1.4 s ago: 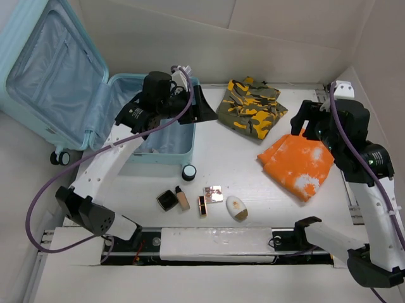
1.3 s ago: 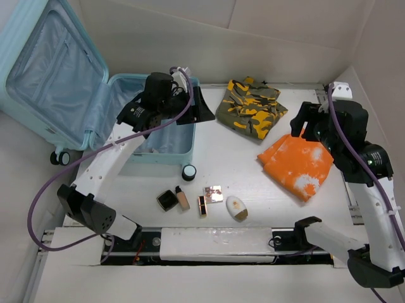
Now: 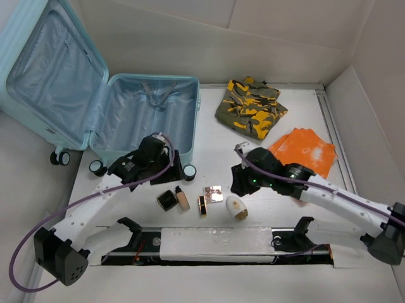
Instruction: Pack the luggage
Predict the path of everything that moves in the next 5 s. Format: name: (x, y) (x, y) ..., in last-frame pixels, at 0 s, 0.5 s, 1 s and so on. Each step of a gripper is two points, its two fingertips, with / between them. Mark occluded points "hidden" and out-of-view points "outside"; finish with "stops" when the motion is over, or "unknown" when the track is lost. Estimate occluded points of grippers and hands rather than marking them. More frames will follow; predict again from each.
white oval bottle with gold cap: (237, 208) (237, 208) (237, 208) (226, 193) (193, 161) (180, 145) (181, 145) (181, 145) (181, 145) (181, 145) hidden
beige foundation bottle: (182, 198) (182, 198) (182, 198) (182, 198) (182, 198) (182, 198) (182, 198) (182, 198) (182, 198) (185, 198) (186, 156)
robot's left gripper: (169, 180)/(185, 177) (171, 150)/(187, 146) (169, 134)/(187, 127) (166, 109)/(184, 102) (146, 136)/(163, 128) (150, 167)/(167, 159) (170, 190)/(189, 187) (179, 204)/(196, 202) (178, 203)/(194, 200) (183, 202)/(190, 201) (187, 162)/(194, 160)
robot's right gripper: (232, 190)/(240, 185) (226, 208)/(244, 200) (230, 212)/(245, 206) (221, 195)/(234, 190) (162, 142)/(175, 137) (167, 132)/(185, 127) (225, 131)/(235, 129) (238, 161)/(244, 160) (239, 175)/(246, 172) (241, 180)/(248, 177) (240, 190)/(253, 185)

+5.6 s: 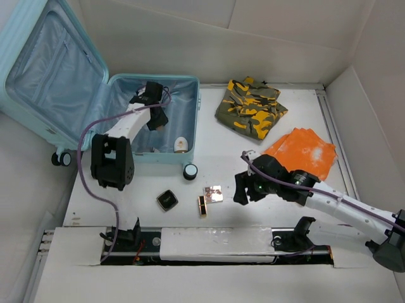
beige foundation bottle: (158, 123) (155, 129) (154, 133) hidden (154, 133) stops
black and gold lipstick: (202, 206) hidden hidden hidden hidden hidden (182, 124) stops
robot's left gripper: (157, 128)/(163, 125) (146, 125)/(161, 118) (140, 134)/(155, 126) (147, 142)/(160, 136) (143, 161)/(158, 153) (148, 191)/(165, 183) (161, 200)/(182, 197) (160, 204)/(182, 195) (159, 208)/(177, 194) (167, 208)/(185, 197) (172, 206)/(188, 193)
robot's right gripper: (234, 199)/(247, 194) (216, 215)/(231, 206) (197, 215)/(209, 208) (196, 202)/(201, 200) (185, 148)/(190, 146) (175, 139)/(187, 135) (187, 125)/(202, 119) (223, 177)/(240, 170) (222, 180)/(237, 171) (230, 180)/(244, 168) (237, 181)/(251, 168)

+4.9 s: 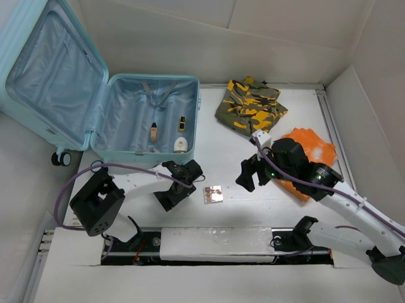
black square compact: (167, 200) (167, 200) (170, 195) hidden (156, 115) stops
square eyeshadow palette: (213, 194) (213, 194) (213, 194) (213, 194) (213, 194) (213, 194) hidden hidden (213, 194) (189, 171) (152, 136)
robot's left gripper: (170, 207)/(187, 195) (170, 207)/(184, 194) (171, 204)/(182, 194) (173, 162)/(184, 150) (139, 120)/(151, 109) (143, 119)/(160, 109) (209, 184)/(232, 189) (205, 198)/(227, 201) (206, 198)/(227, 199) (203, 194)/(218, 194) (148, 119)/(160, 109)
robot's right gripper: (236, 180)/(251, 168) (236, 183)/(250, 170) (236, 184)/(249, 171) (234, 183)/(247, 170) (235, 182)/(248, 169) (240, 172)/(256, 162) (268, 150)/(290, 149) (261, 158)/(282, 155) (256, 163)/(275, 157) (257, 162)/(275, 156) (254, 159)/(272, 153)

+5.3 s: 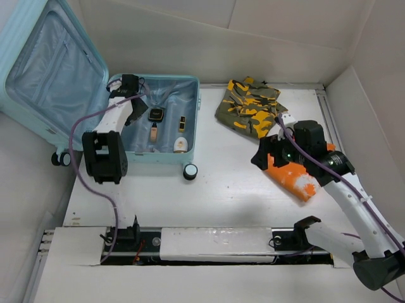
square eyeshadow palette: (133, 117) (129, 122) (125, 125) (125, 126) (125, 126) (125, 126) (125, 126) (125, 126) hidden hidden hidden
yellow and green camouflage garment: (251, 108) (251, 108) (251, 108) (251, 108) (251, 108) (251, 108) (251, 105) (243, 104) (192, 111) (152, 117) (151, 118)
robot's left gripper: (130, 122)/(141, 114) (129, 114)/(145, 102) (226, 101)/(243, 92) (243, 142)/(255, 128) (243, 134)/(250, 118) (246, 131)/(249, 121) (244, 125)/(245, 124) (227, 97)/(228, 96) (137, 94)/(138, 93) (115, 111)/(120, 104) (171, 88)/(189, 80)
robot's right gripper: (252, 160)/(270, 154) (253, 157)/(272, 152) (274, 127)/(296, 127) (271, 146)/(293, 144) (271, 157)/(291, 151) (274, 161)/(294, 152) (276, 165)/(296, 155) (271, 159)/(291, 150) (264, 153)/(283, 145) (264, 147)/(285, 141) (271, 137)/(292, 139)

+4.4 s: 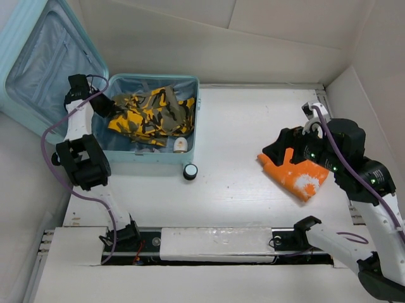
orange tie-dye garment: (298, 163) (298, 163) (298, 163) (299, 162) (267, 152) (267, 151) (263, 136) (260, 121) (164, 109) (146, 117) (144, 118)
robot's left gripper: (120, 110)/(121, 109) (116, 92)/(131, 78) (249, 162)/(267, 164) (268, 165)/(270, 165) (228, 143)/(241, 140) (227, 171)/(242, 167) (251, 167)/(262, 159) (247, 127)/(249, 126) (138, 110)/(139, 108) (114, 122)/(124, 107) (77, 131)/(88, 108)
robot's right gripper: (264, 148)/(284, 141) (266, 140)/(288, 140) (291, 127)/(313, 134) (286, 143)/(307, 147) (275, 153)/(295, 154) (269, 153)/(288, 153) (271, 154)/(290, 153) (272, 151)/(291, 151) (266, 145)/(285, 144) (259, 145)/(277, 143) (249, 169)/(251, 168)

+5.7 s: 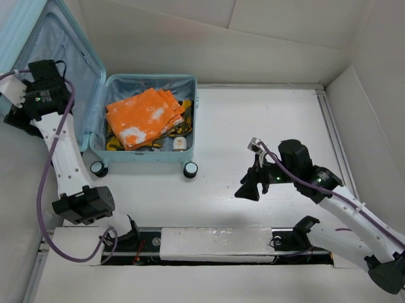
light blue suitcase: (94, 97) (94, 96) (129, 103) (140, 107) (145, 109) (146, 109) (146, 109) (172, 111) (209, 114) (220, 115) (220, 115)
robot's left gripper: (30, 133)/(39, 110) (36, 115)/(38, 113) (160, 158)/(182, 150) (209, 152)/(215, 144) (209, 164)/(222, 164) (111, 69)/(119, 56) (86, 109)/(94, 90) (107, 104)/(110, 100) (177, 156)/(186, 148) (148, 55)/(164, 39) (160, 85)/(169, 72)
robot's right gripper: (235, 194)/(240, 182) (232, 195)/(238, 183) (226, 197)/(233, 187) (222, 181)/(232, 170) (220, 156)/(231, 146) (218, 128)/(232, 122) (187, 136)/(200, 132) (201, 150)/(209, 148) (256, 140)/(272, 137) (268, 119)/(281, 120) (272, 133)/(272, 133)

